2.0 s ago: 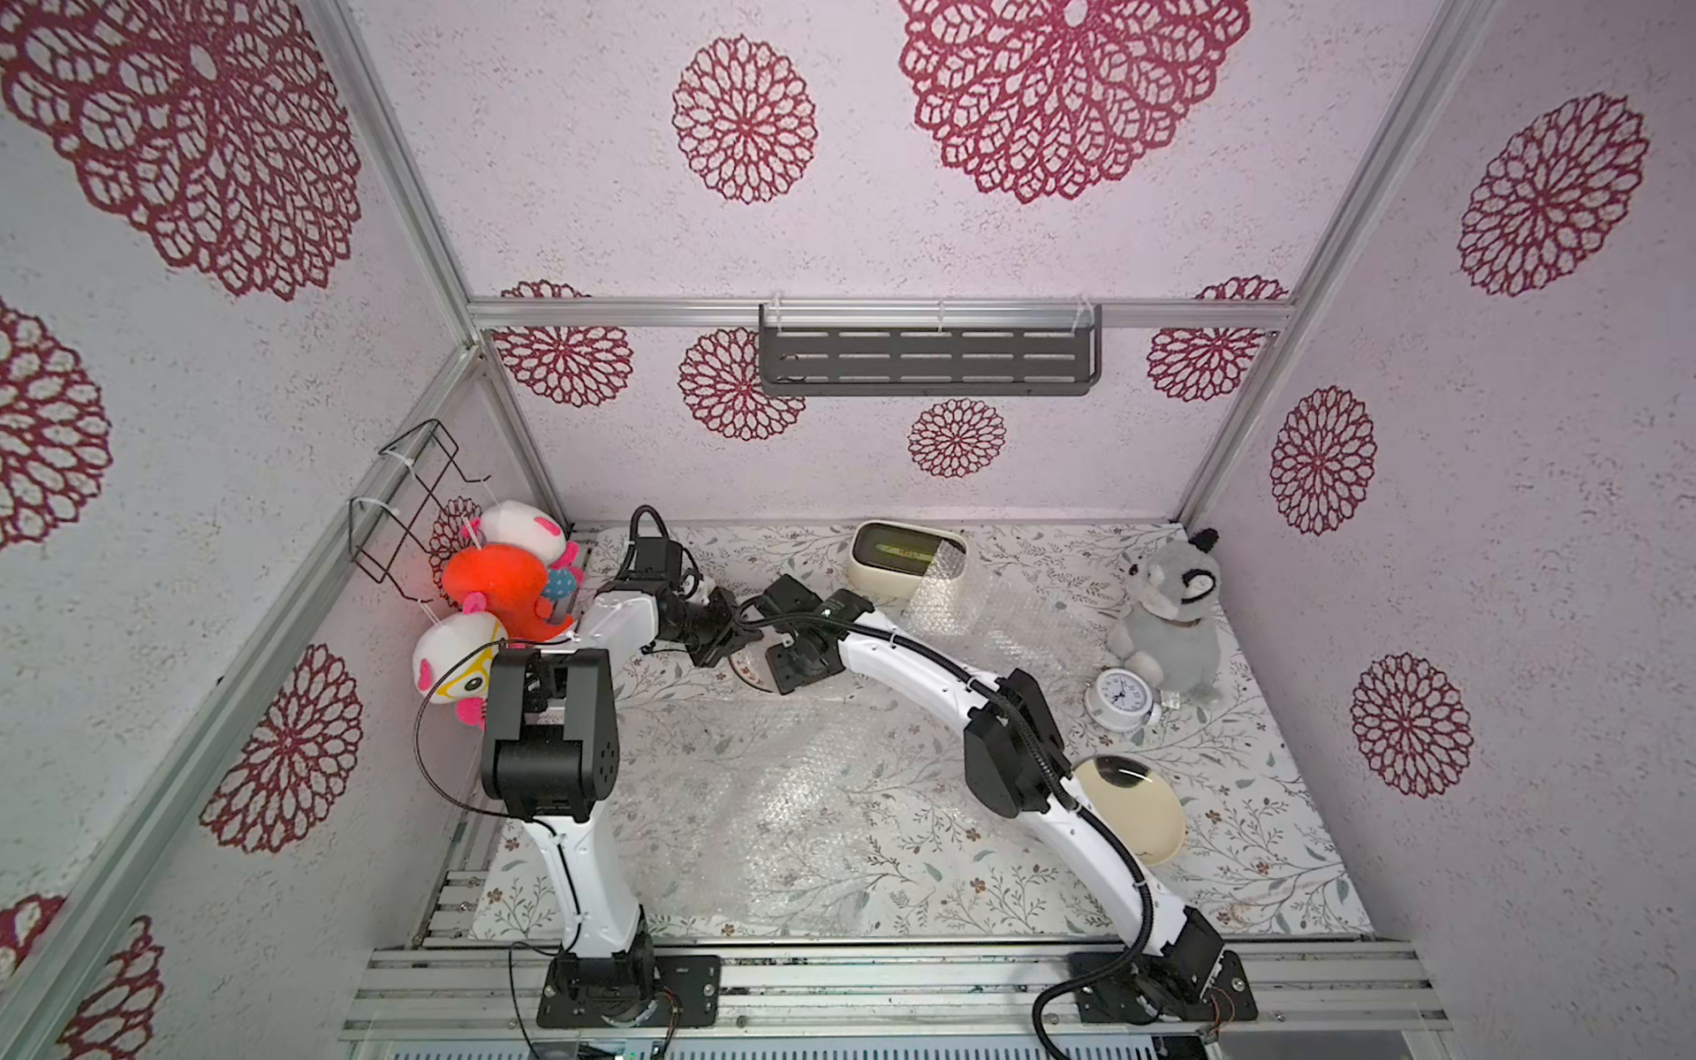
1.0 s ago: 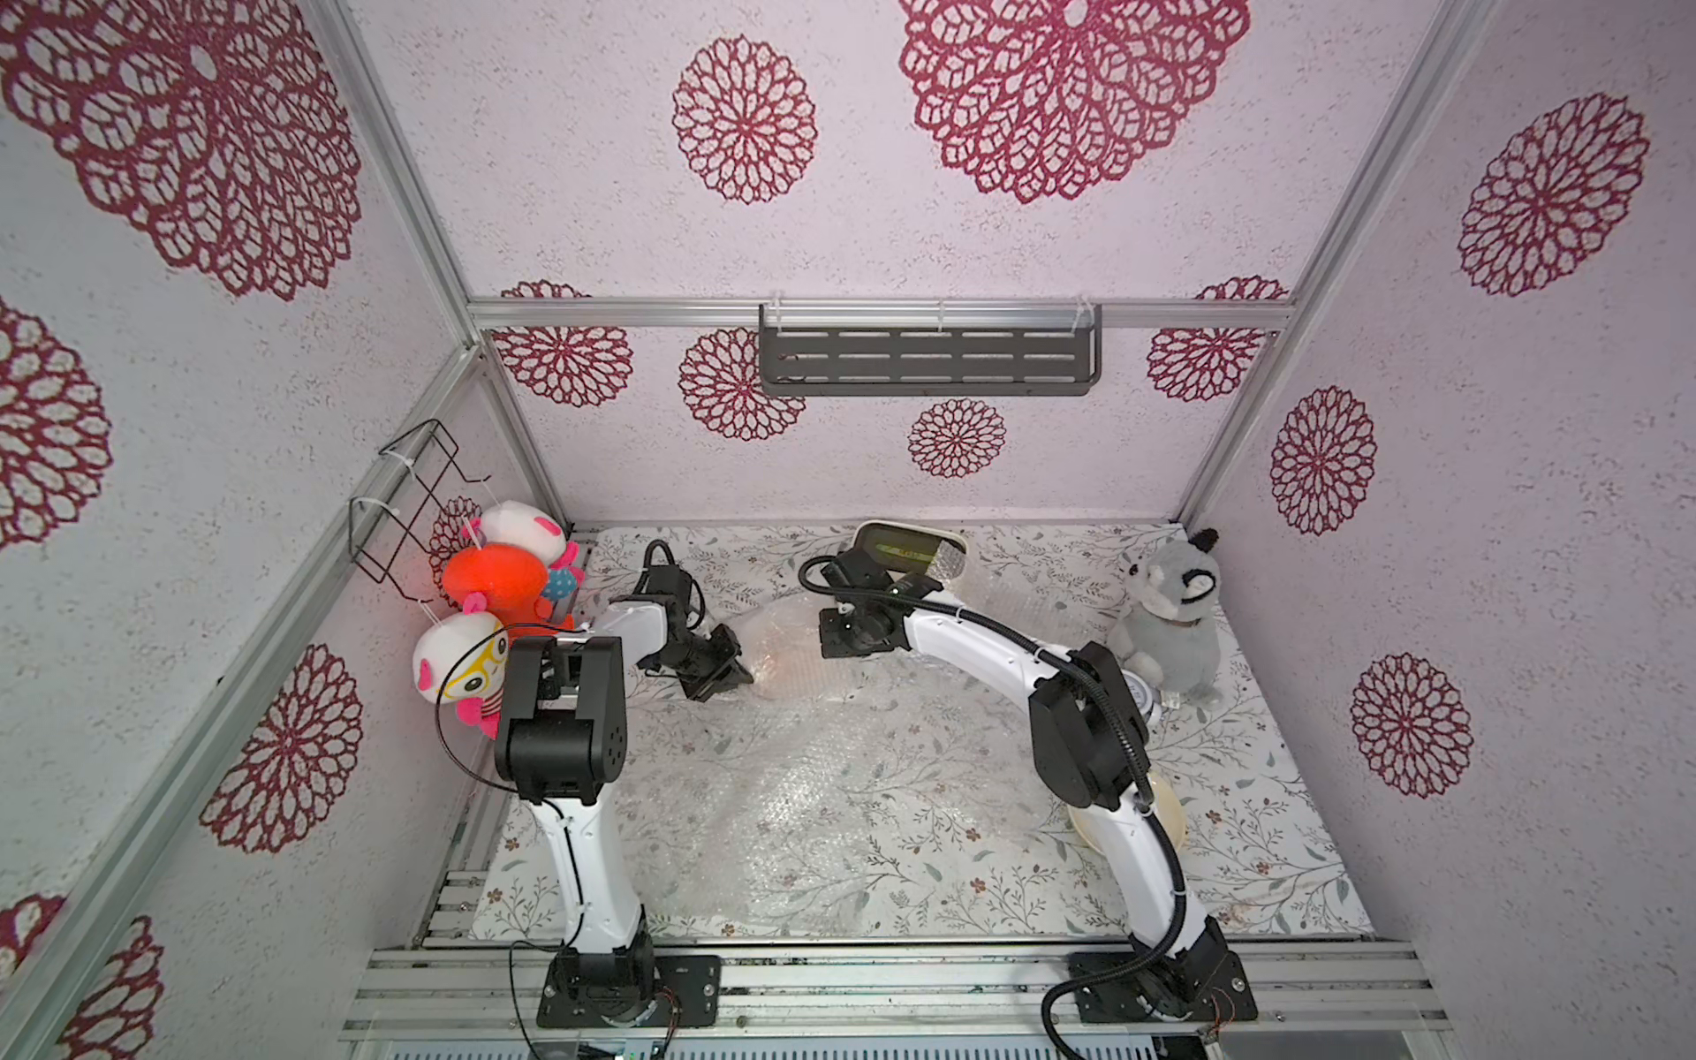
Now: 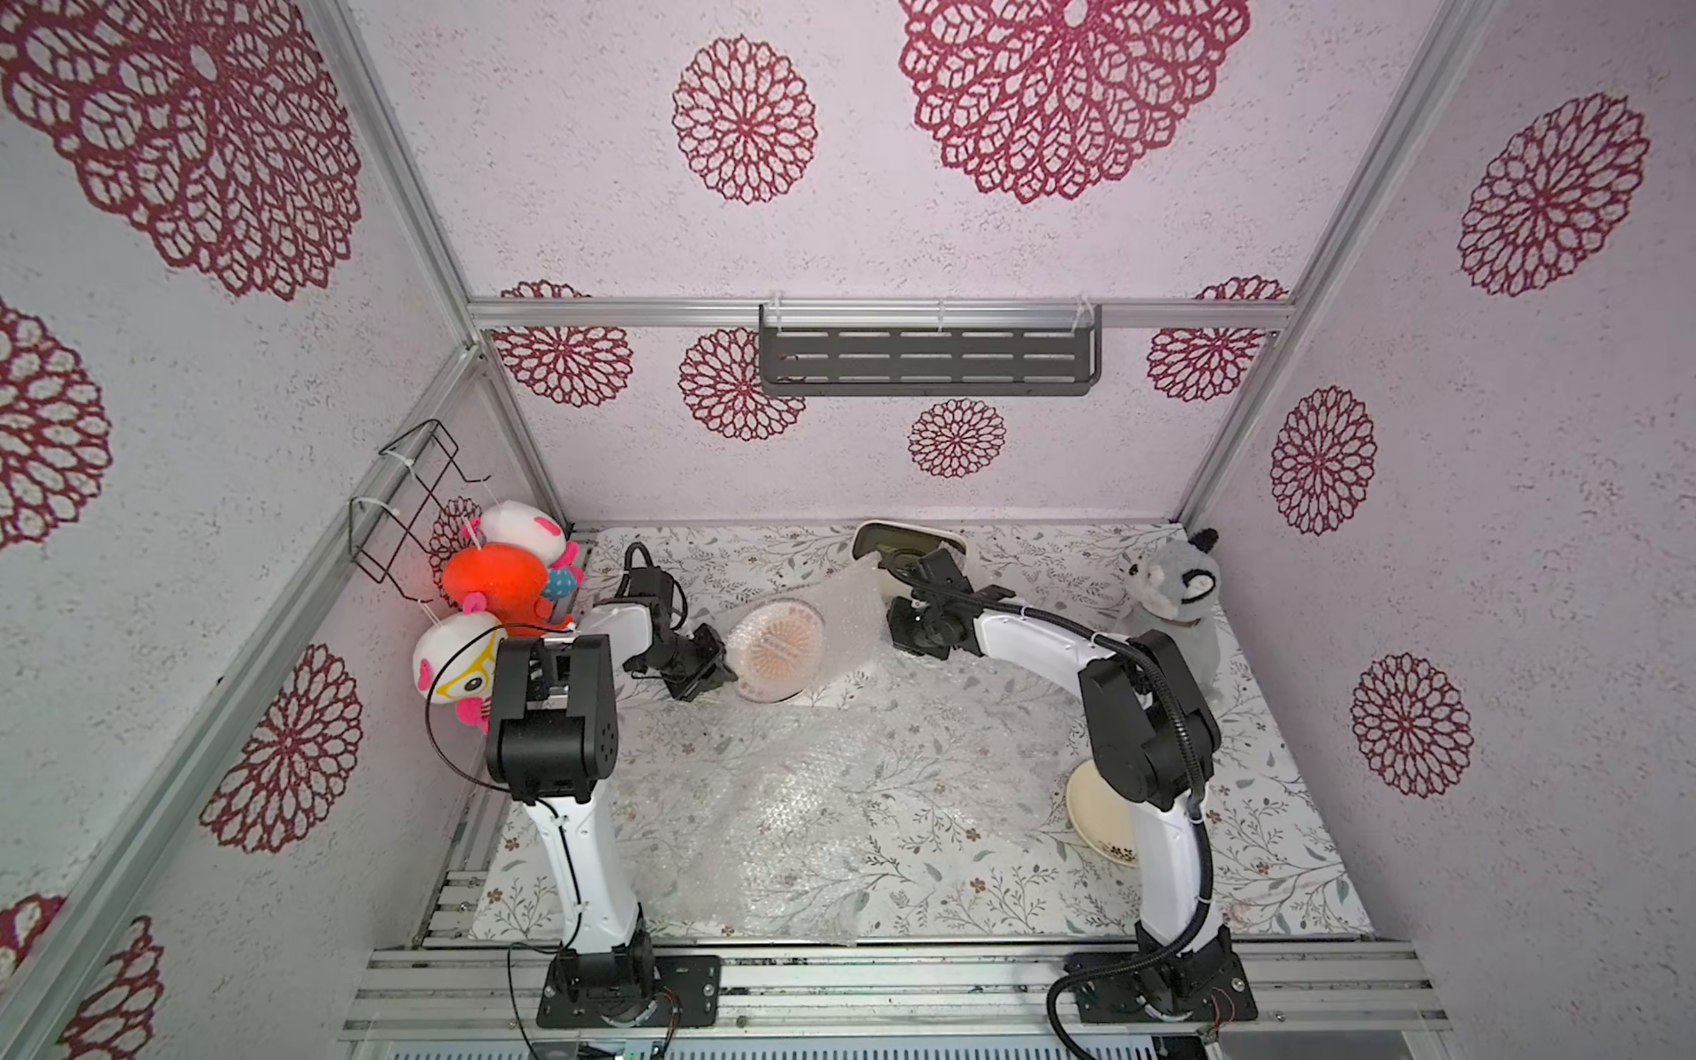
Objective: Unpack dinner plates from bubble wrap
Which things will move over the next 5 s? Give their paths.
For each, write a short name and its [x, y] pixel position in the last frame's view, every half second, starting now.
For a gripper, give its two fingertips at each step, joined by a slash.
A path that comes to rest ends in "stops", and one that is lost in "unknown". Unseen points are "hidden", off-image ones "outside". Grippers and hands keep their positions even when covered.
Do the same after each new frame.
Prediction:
robot's left gripper: [731, 680]/[733, 679] [731, 680]/[743, 666] [719, 678]/[740, 654] [719, 661]/[756, 630] [777, 652]/[842, 664] [853, 648]/[905, 686] [857, 636]/[905, 678] [851, 628]/[894, 667] [840, 641]/[868, 666] [839, 629]/[848, 636] [846, 636]/[854, 641]
robot's right gripper: [891, 634]/[892, 634] [876, 635]/[898, 644] [913, 600]/[944, 610] [905, 604]/[934, 613] [953, 614]/[977, 636] [975, 623]/[997, 647] [989, 647]/[1008, 671] [984, 633]/[1000, 653] [958, 638]/[972, 654] [936, 648]/[938, 650] [896, 650]/[909, 661]

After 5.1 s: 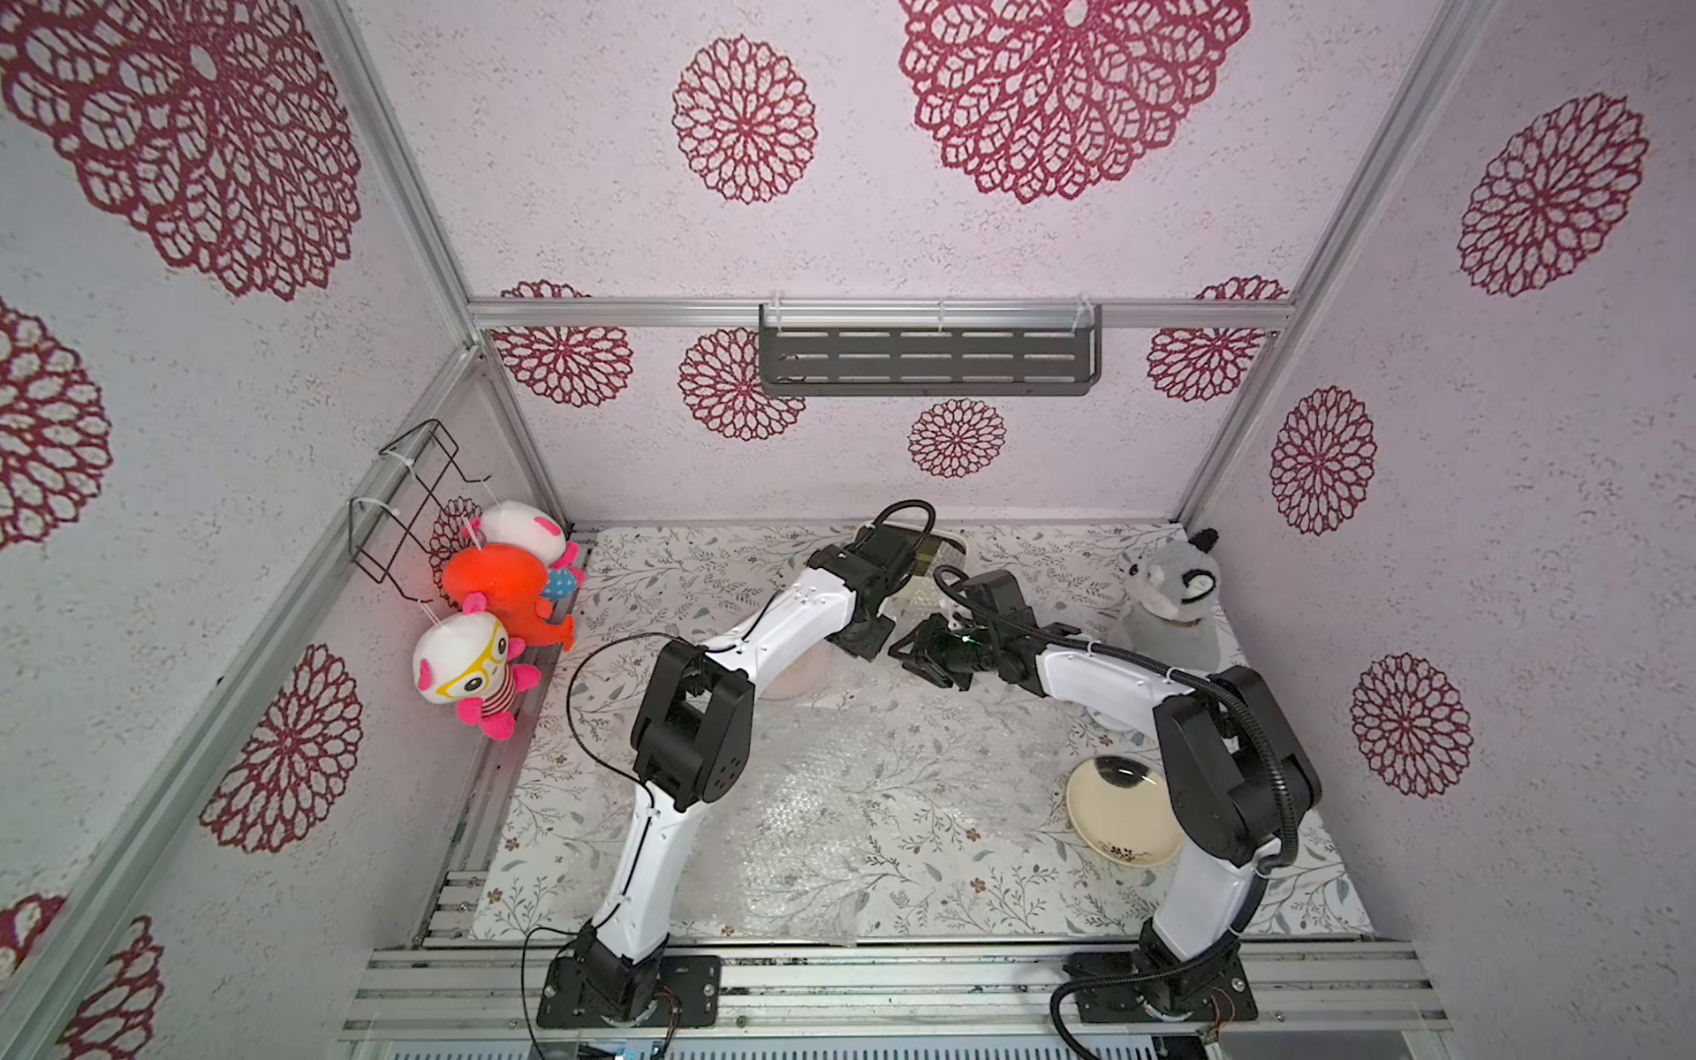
clear bubble wrap sheet: [808, 633] [806, 631] [803, 625] [799, 620] [797, 612] [795, 600] [793, 594] [792, 594] [789, 614] [785, 631] [783, 633]
robot's left gripper: [844, 635]/[852, 641] [836, 634]/[844, 639] [821, 615]/[829, 620] [788, 588]/[795, 590] [783, 556]/[785, 556] [764, 527]/[770, 529] [748, 521]/[773, 527] [708, 500]/[768, 510] [704, 509]/[771, 514] [708, 636]/[779, 640] [709, 660]/[770, 663]
robot's right gripper: [891, 650]/[904, 661] [877, 646]/[890, 657] [874, 650]/[887, 661] [873, 647]/[886, 659] [874, 649]/[884, 660] [873, 646]/[891, 662] [885, 632]/[908, 651] [893, 630]/[920, 648] [833, 620]/[854, 633] [780, 624]/[796, 638] [779, 611]/[794, 626]

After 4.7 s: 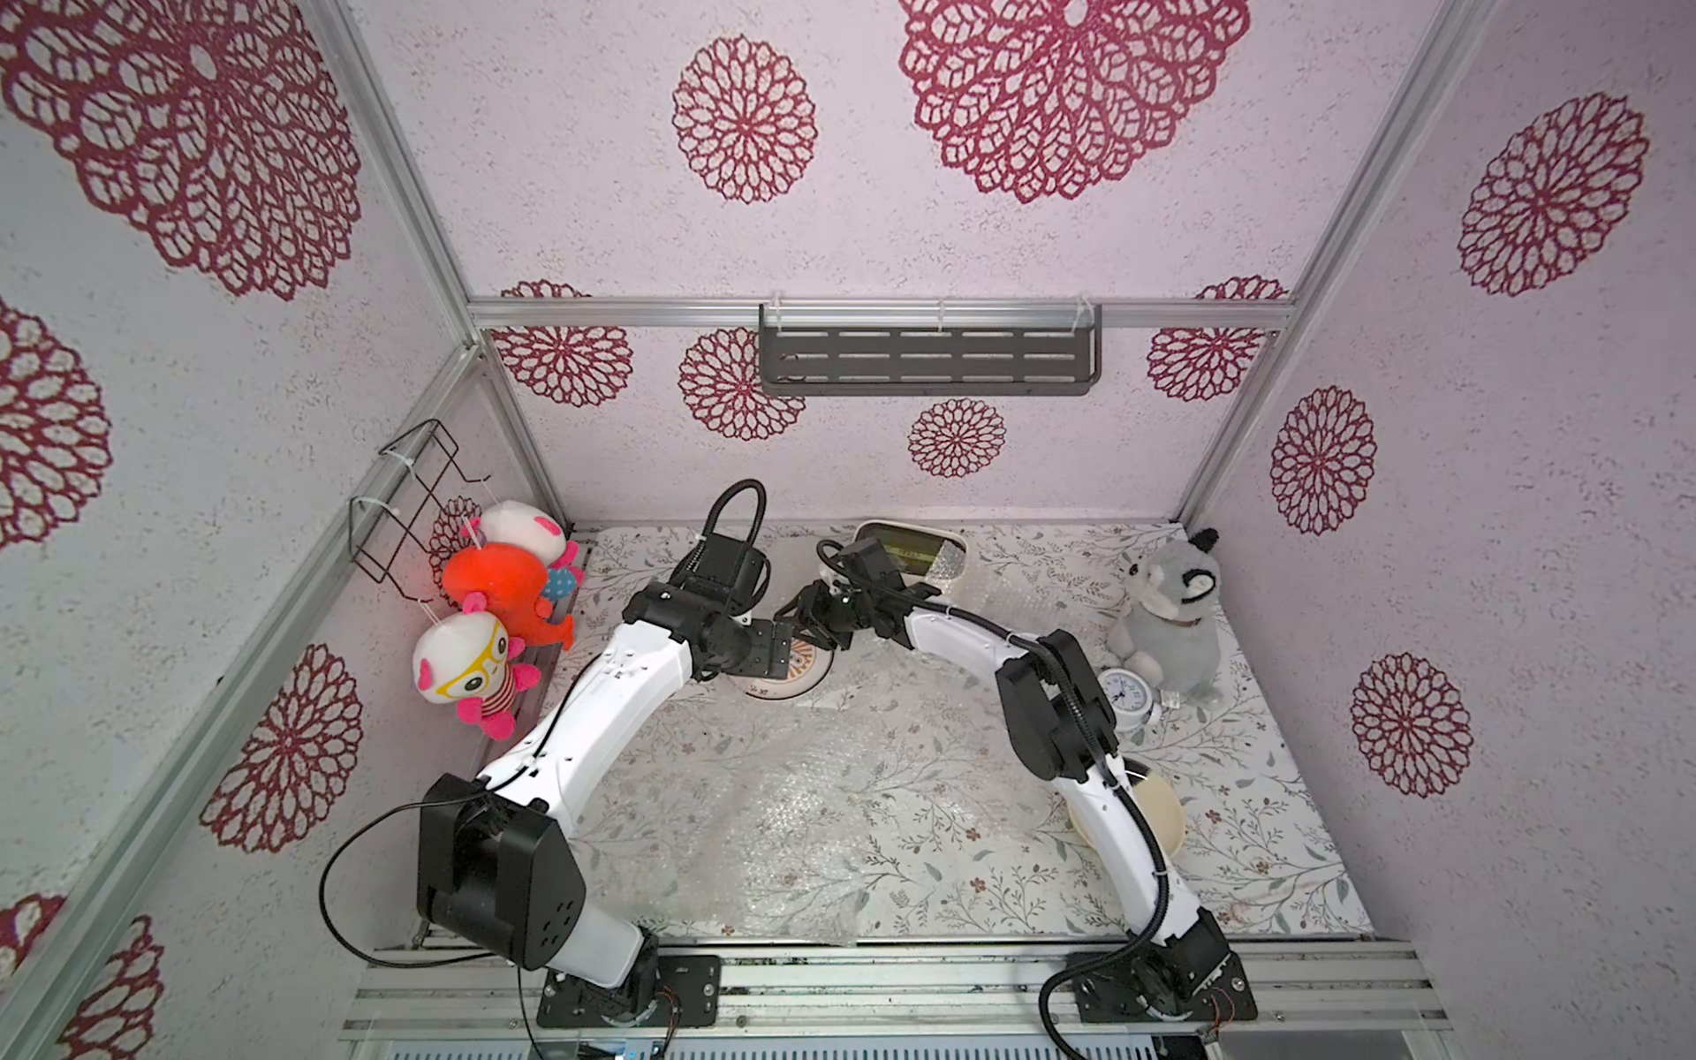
clear bubble wrap sheet: [784, 633] [782, 633] [782, 631] [789, 591] stops
robot's left gripper: [710, 652]/[779, 657] [714, 664]/[764, 663] [743, 656]/[765, 655] [736, 574]/[740, 574] [731, 534]/[750, 539] [702, 513]/[763, 521] [682, 535]/[751, 525] [686, 659]/[741, 624] [675, 649]/[720, 614] [688, 656]/[721, 628] [698, 662]/[724, 639]
robot's right gripper: [776, 614]/[792, 628] [786, 607]/[800, 622] [786, 606]/[800, 622] [796, 606]/[813, 622] [823, 631]/[843, 648] [833, 636]/[853, 651] [840, 650]/[861, 664] [842, 649]/[860, 660] [820, 601]/[838, 612] [824, 638]/[843, 648] [823, 644]/[841, 654]

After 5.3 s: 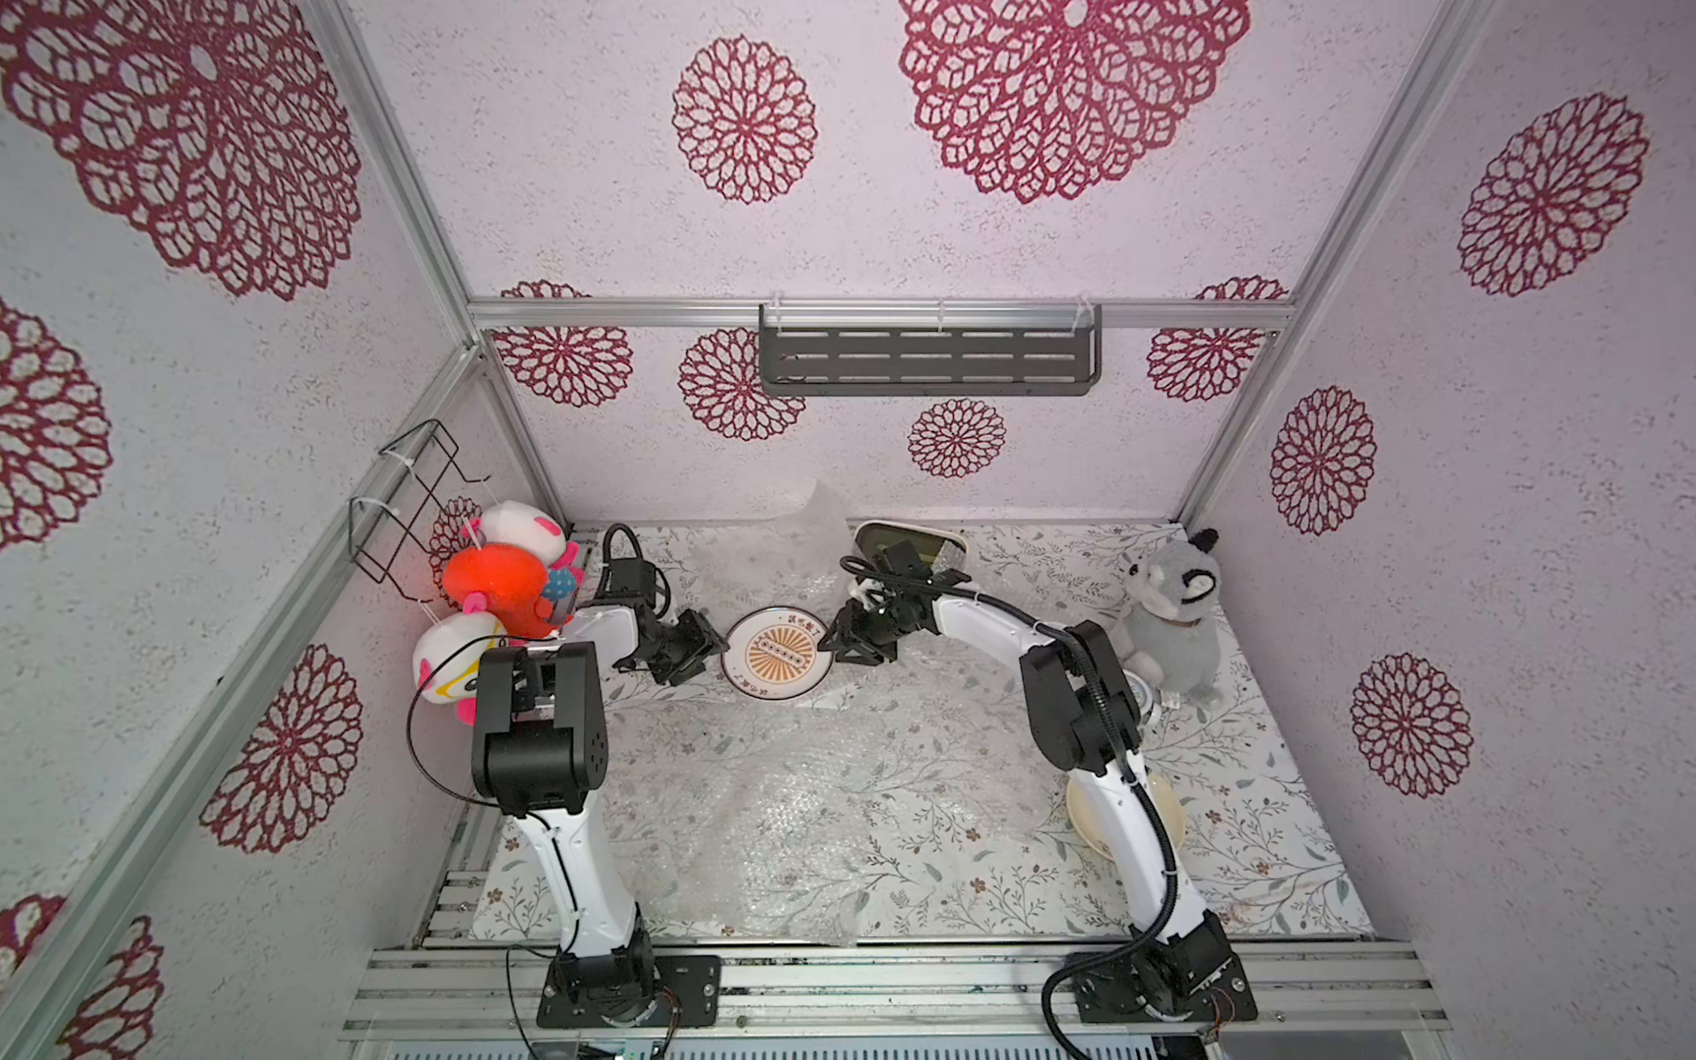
white plate with orange sunburst: [776, 652] [776, 652] [776, 646] [776, 641] [773, 639] [768, 640] [766, 640] [765, 639] [763, 639] [761, 629] [759, 608]
robot's left gripper: [705, 666]/[728, 646] [725, 667]/[743, 651] [729, 666]/[743, 654] [733, 667]/[746, 656] [731, 667]/[747, 653] [723, 669]/[749, 645] [717, 670]/[754, 636] [708, 661]/[749, 626] [696, 641]/[737, 605] stops
robot's right gripper: [820, 644]/[837, 654] [816, 645]/[829, 654] [812, 648]/[822, 656] [800, 645]/[807, 650] [799, 644]/[801, 646] [794, 646]/[796, 648] [794, 645]/[796, 647] [792, 643]/[795, 645] [792, 643]/[795, 645] [790, 634]/[793, 636] [788, 614]/[790, 616]

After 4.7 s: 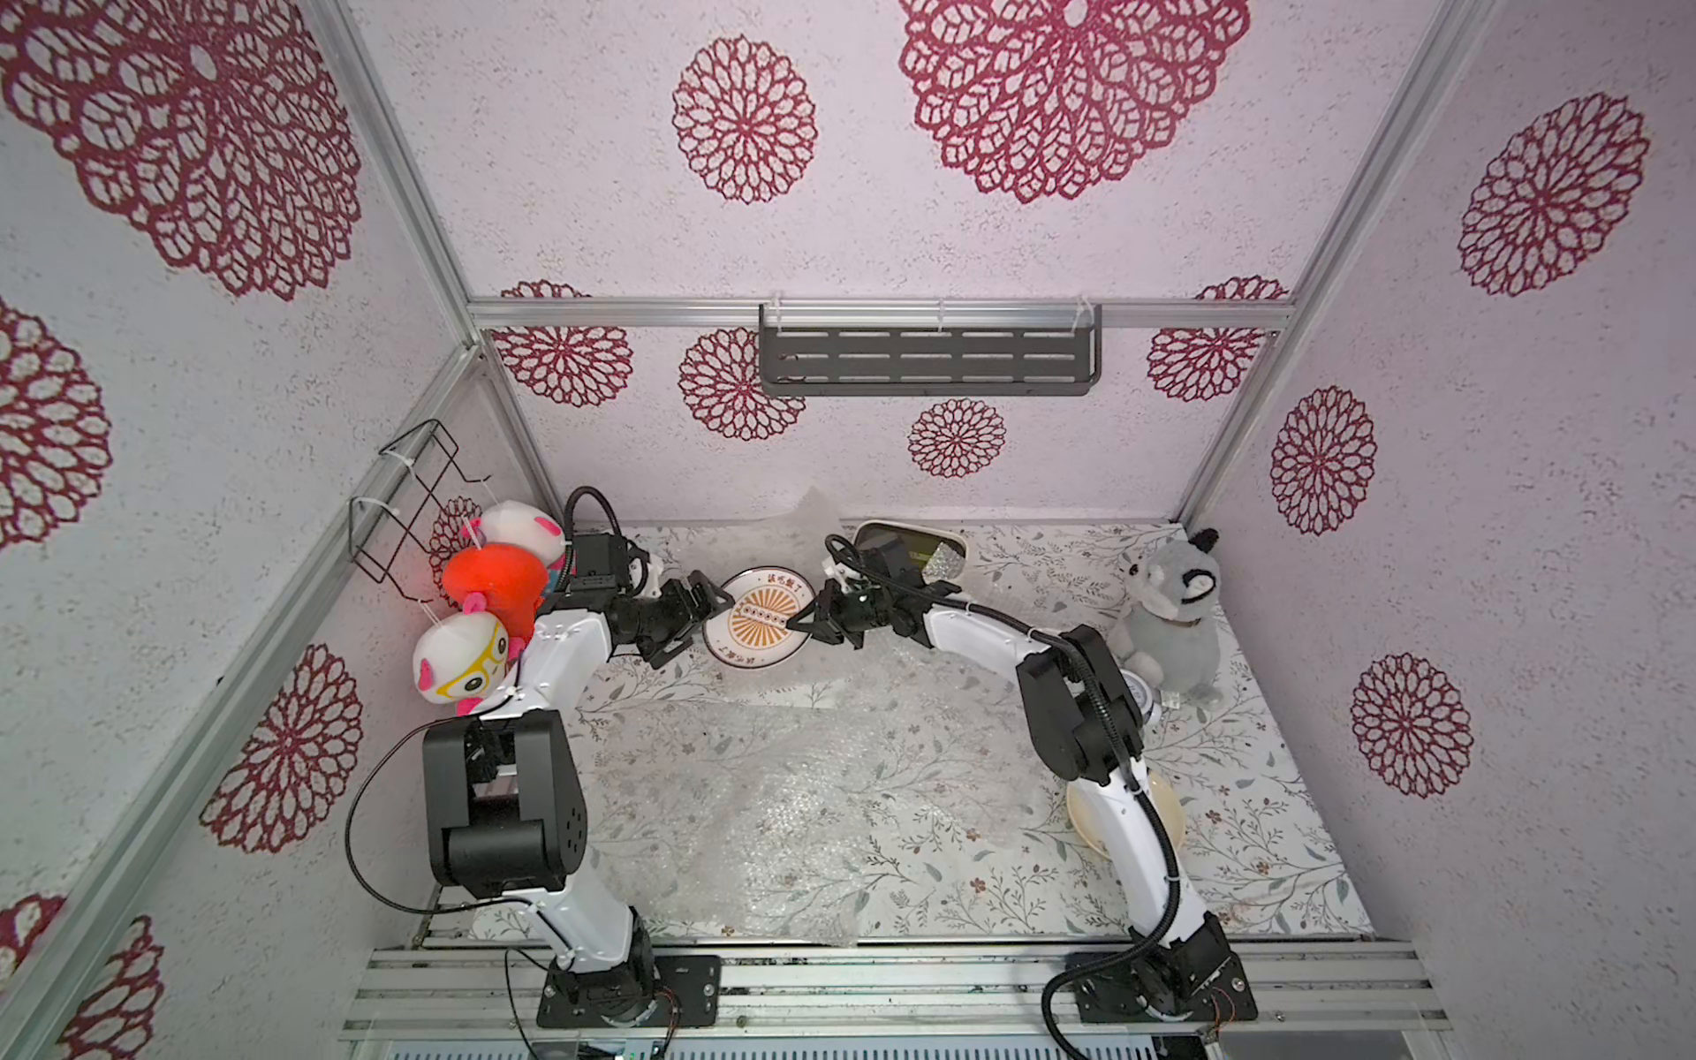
white plate with orange sunburst: [758, 615] [760, 604] [765, 602] [785, 599] [805, 593] [834, 604] [878, 614] [925, 622] [976, 638] [1004, 654] [1029, 638]
robot's left gripper: [692, 639]/[731, 601] [688, 629]/[729, 590] [683, 610]/[709, 571] [689, 640]/[714, 593] [687, 614]/[712, 566] [730, 611]/[751, 569] [797, 600]/[817, 569] [867, 595]/[887, 571] [945, 604]/[965, 588] [973, 622]/[991, 608] [980, 629]/[999, 615]
robot's right gripper: [788, 622]/[791, 624] [791, 608]/[794, 611] [797, 605]/[800, 607] [815, 608]/[818, 611] [837, 596]/[840, 598] [870, 615]/[872, 618] [899, 623]/[901, 626] [956, 636]/[957, 639] [1012, 664]/[1012, 667] [1032, 686]/[1033, 689] [1046, 675]/[1047, 679]

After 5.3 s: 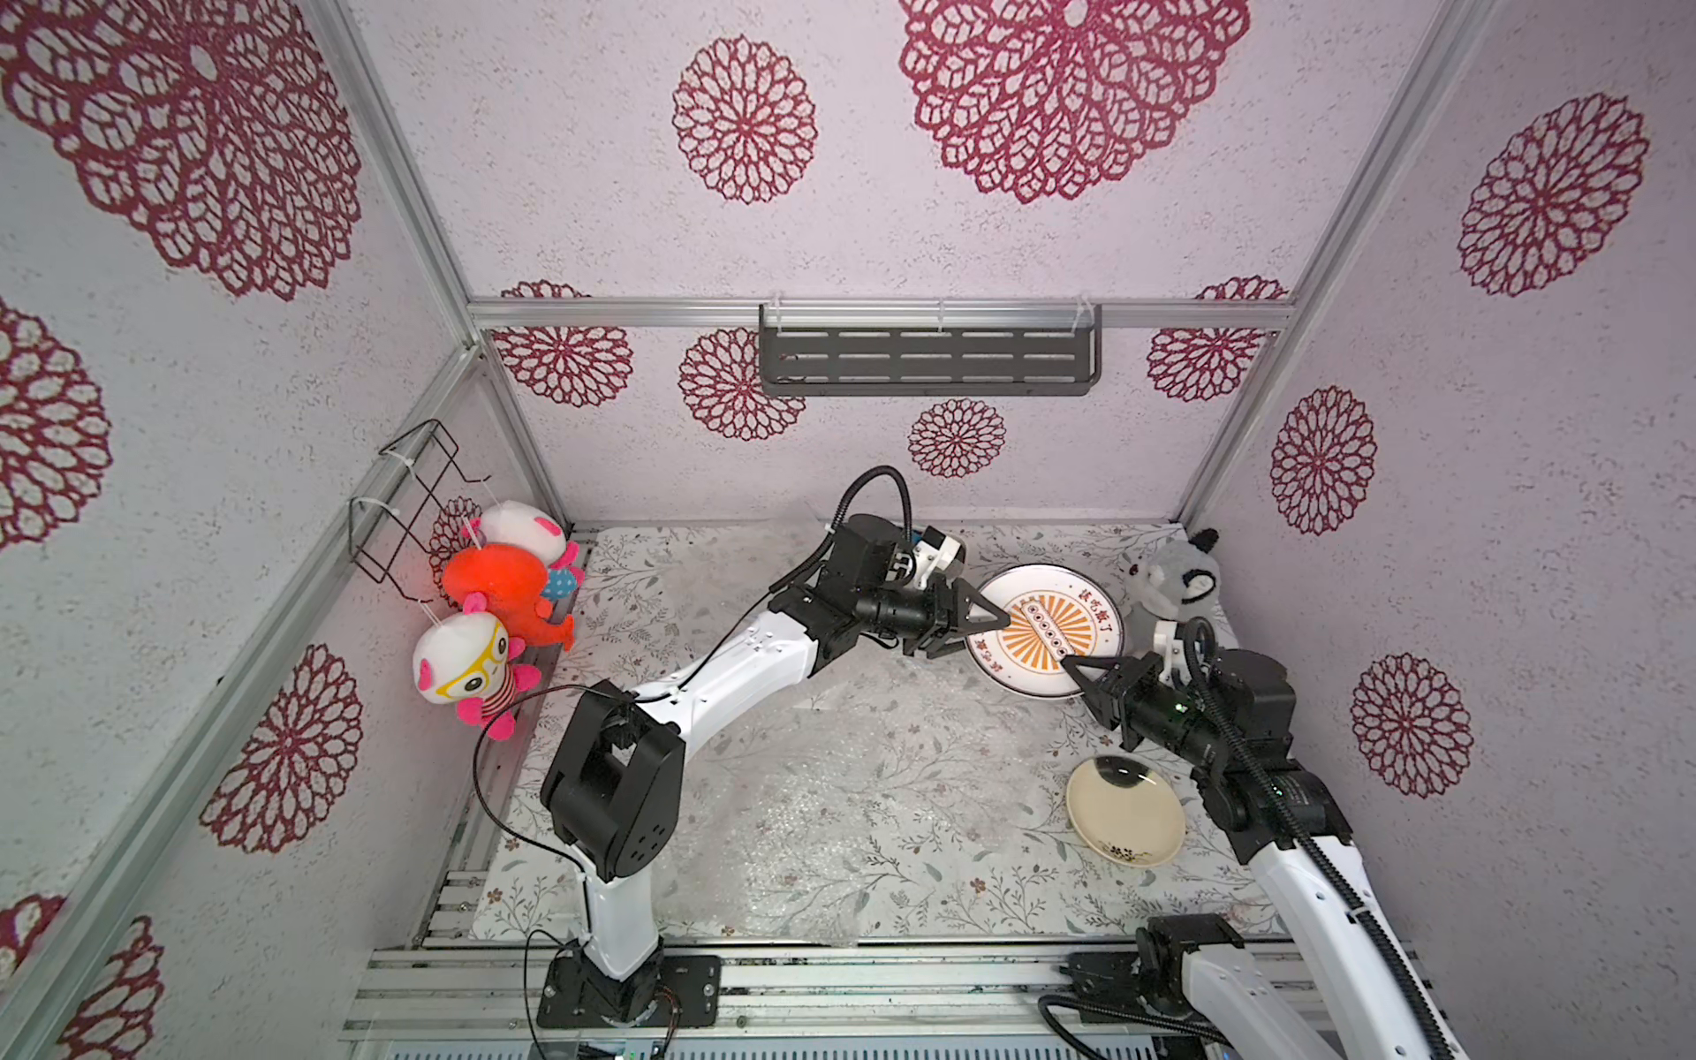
white plate with orange sunburst: [1044, 628] [1065, 604] [1065, 602] [1068, 593] [1088, 606] [1161, 702] [1159, 755] [1085, 795] [1022, 831] [1005, 819] [999, 798]
robot's left gripper: [991, 636]/[1010, 621] [1001, 634]/[1020, 619] [1001, 634]/[1021, 619] [992, 650]/[1012, 634] [970, 647]/[990, 632] [971, 620]/[990, 605] [960, 626]/[978, 610] [947, 640]/[966, 624] [927, 652]/[947, 635] [914, 656]/[934, 639] [907, 658]/[927, 641]
robot's right gripper: [1065, 660]/[1066, 664] [1084, 634]/[1084, 638] [1080, 629]/[1081, 633] [1076, 628]/[1077, 632] [1103, 619]/[1105, 623] [1205, 739]/[1209, 745] [1181, 780]/[1185, 785] [1107, 817]/[1110, 822] [1051, 852]/[1055, 856] [1035, 846]/[1038, 850] [1038, 803]/[1041, 807]

